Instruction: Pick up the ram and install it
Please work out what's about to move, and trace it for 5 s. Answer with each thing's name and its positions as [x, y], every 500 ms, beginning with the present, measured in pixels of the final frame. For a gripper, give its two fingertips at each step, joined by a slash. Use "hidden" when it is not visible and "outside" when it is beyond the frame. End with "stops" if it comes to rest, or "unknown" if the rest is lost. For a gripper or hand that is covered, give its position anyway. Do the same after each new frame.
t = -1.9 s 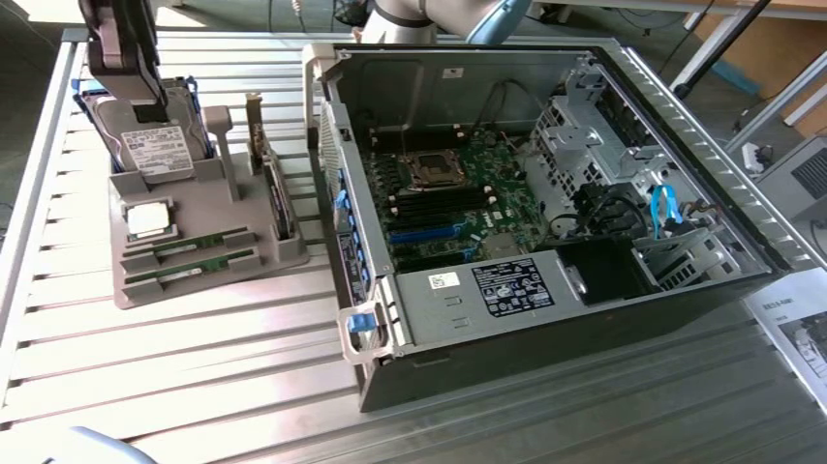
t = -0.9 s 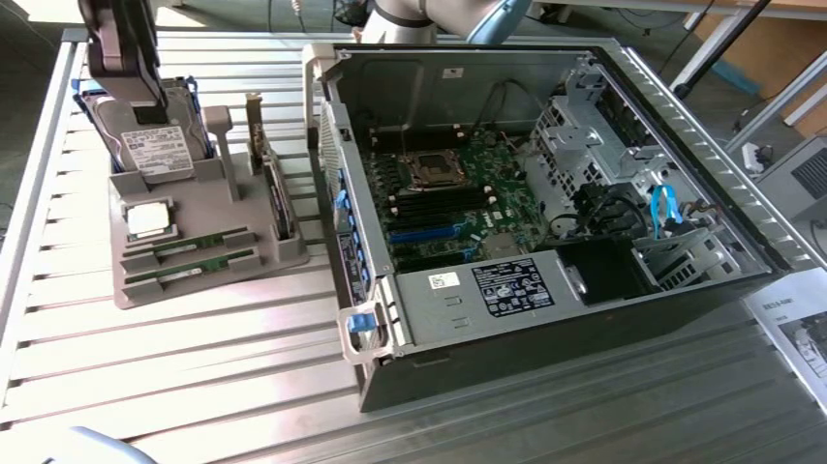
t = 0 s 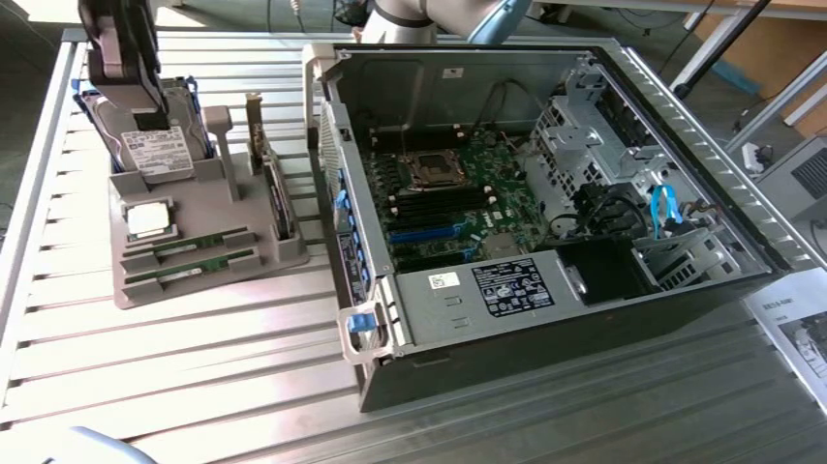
gripper: [153, 112]/[153, 125] [154, 116]/[154, 129] [154, 122]/[155, 135] [155, 124]/[155, 137] [155, 125]/[155, 139] [157, 130]/[157, 143] [159, 135]/[159, 149] [160, 139]/[160, 152] [161, 143]/[162, 156] [163, 148]/[164, 161] [165, 153]/[166, 166]

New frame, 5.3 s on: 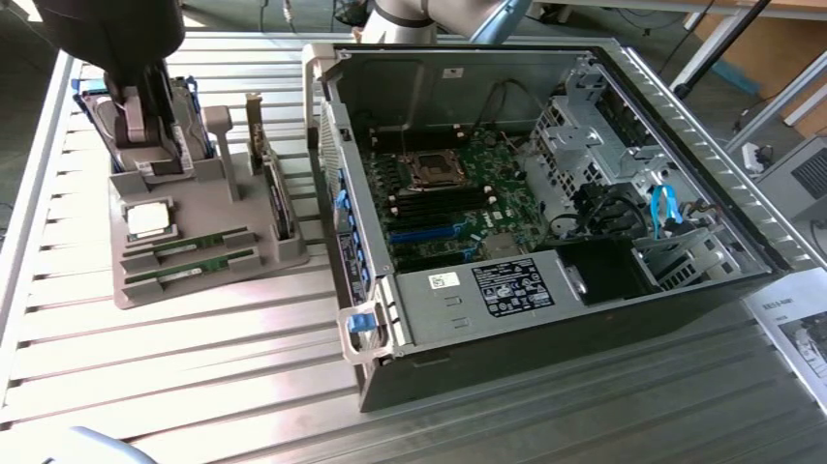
gripper: [166, 156]/[167, 169] [168, 160]/[169, 173] [170, 164]/[170, 177] [171, 169]/[172, 181] [173, 173]/[173, 186] [173, 174]/[174, 187] [174, 176]/[175, 189] [176, 181]/[177, 194] [178, 186]/[179, 199] [180, 192]/[181, 204] [182, 197]/[183, 209]

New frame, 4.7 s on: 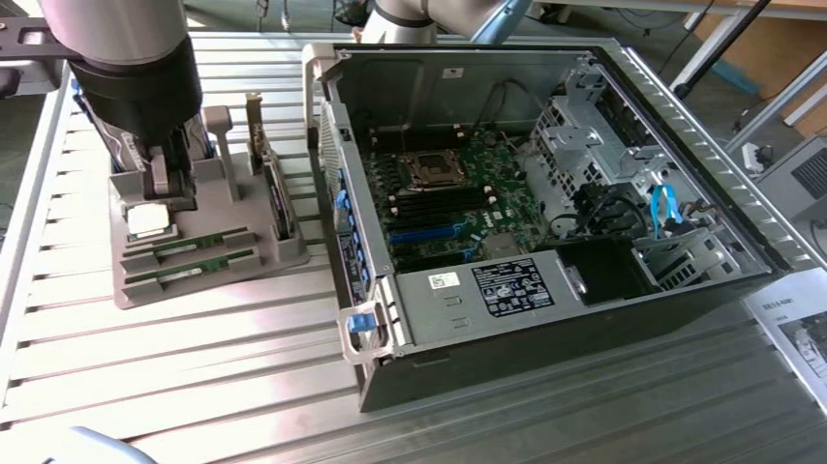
gripper: [181, 194]/[182, 207] [183, 199]/[183, 212] [185, 204]/[185, 217] [187, 210]/[188, 222] [190, 217]/[190, 229] [191, 221]/[192, 233] [192, 224]/[193, 235] [192, 224]/[193, 236] [192, 230]/[193, 242] [192, 236]/[193, 248] [192, 241]/[193, 254]

